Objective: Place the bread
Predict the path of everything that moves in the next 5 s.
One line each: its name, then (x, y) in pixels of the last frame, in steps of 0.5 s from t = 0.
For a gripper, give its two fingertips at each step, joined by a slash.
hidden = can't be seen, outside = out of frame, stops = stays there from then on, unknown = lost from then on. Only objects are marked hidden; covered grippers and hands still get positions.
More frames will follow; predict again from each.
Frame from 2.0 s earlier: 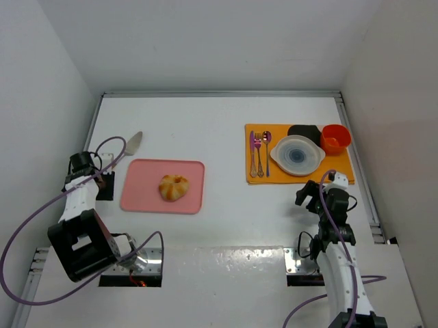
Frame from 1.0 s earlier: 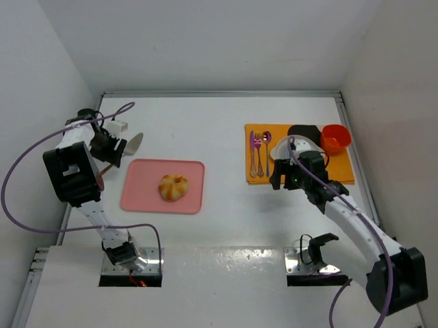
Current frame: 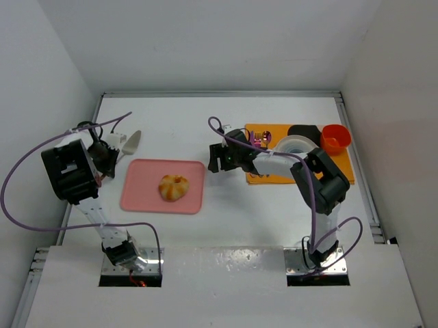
round golden bread roll: (174, 187) (174, 187) (174, 187) (174, 187) (180, 192) (192, 200) (192, 200) (194, 199) (191, 197) (188, 190) (193, 192)
pink rectangular tray: (163, 186) (163, 186) (163, 186) (163, 186) (164, 189) (165, 195) (165, 195) (167, 192) (168, 188) stops
metal cake server with wooden handle: (122, 154) (115, 144) (124, 177) (129, 184) (139, 189) (150, 194) (162, 196) (163, 198) (159, 198) (157, 187) (160, 191)
robot's left gripper: (111, 176)/(113, 176) (90, 160)/(92, 162) (91, 185)/(92, 187) (96, 187)/(96, 190) (104, 188)/(104, 191) (125, 194)/(124, 196) (140, 198)/(140, 201) (142, 201)/(142, 204) (138, 204)/(139, 206) (134, 190)/(134, 193) (139, 196)/(139, 198)
robot's right gripper: (210, 167)/(224, 164) (202, 174)/(211, 172) (205, 172)/(209, 171) (203, 173)/(209, 172) (202, 175)/(205, 175) (204, 175)/(204, 175) (204, 175)/(204, 175) (208, 175)/(208, 175) (211, 176)/(211, 176) stops

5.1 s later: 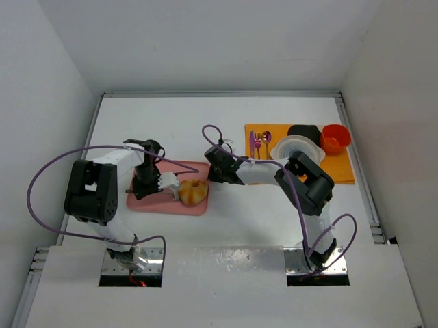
round golden bread roll: (193, 192) (194, 190) (194, 191) (196, 189) (210, 149) (244, 134) (275, 137) (295, 147) (303, 157) (300, 157) (298, 157)
metal cake server with wooden handle: (161, 191) (162, 190) (162, 191) (162, 191) (179, 156) (216, 141) (250, 144) (269, 153) (280, 158) (261, 134) (216, 118)
robot's left gripper: (139, 196)/(139, 199) (140, 195)/(140, 197) (140, 196)/(140, 198) (142, 196)/(142, 198) (159, 163)/(159, 165) (203, 146)/(204, 148) (236, 153)/(237, 155) (248, 160)/(249, 162) (251, 152)/(251, 154) (240, 132)/(240, 134) (178, 111)/(180, 113)
robot's right gripper: (212, 176)/(212, 176) (209, 175)/(209, 175) (208, 174)/(209, 174) (215, 162)/(219, 163) (252, 138)/(259, 140) (304, 167)/(311, 170) (311, 194)/(317, 197) (318, 204)/(325, 207) (321, 204)/(327, 207) (319, 199)/(326, 203) (307, 192)/(317, 196)

